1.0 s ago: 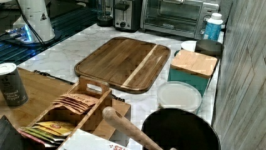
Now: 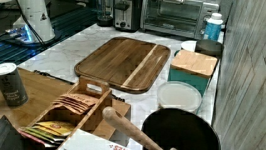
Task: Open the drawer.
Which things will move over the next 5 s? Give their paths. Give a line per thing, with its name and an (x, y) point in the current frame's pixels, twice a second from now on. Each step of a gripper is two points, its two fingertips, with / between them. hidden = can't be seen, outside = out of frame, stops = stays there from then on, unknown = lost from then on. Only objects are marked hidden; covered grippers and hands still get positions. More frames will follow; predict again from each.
wooden drawer with black handle: (55, 108) (55, 108) (55, 108) (55, 108) (55, 108) (55, 108) (55, 108) (55, 108) (55, 108) (56, 107) (62, 101)
black robot gripper: outside outside (88, 50)/(111, 40) (83, 61)/(105, 51) (79, 70)/(102, 60) (77, 77)/(101, 67) (77, 83)/(101, 73) (76, 87)/(99, 77) (74, 90)/(97, 81) (75, 91)/(97, 81) (81, 86)/(102, 78)

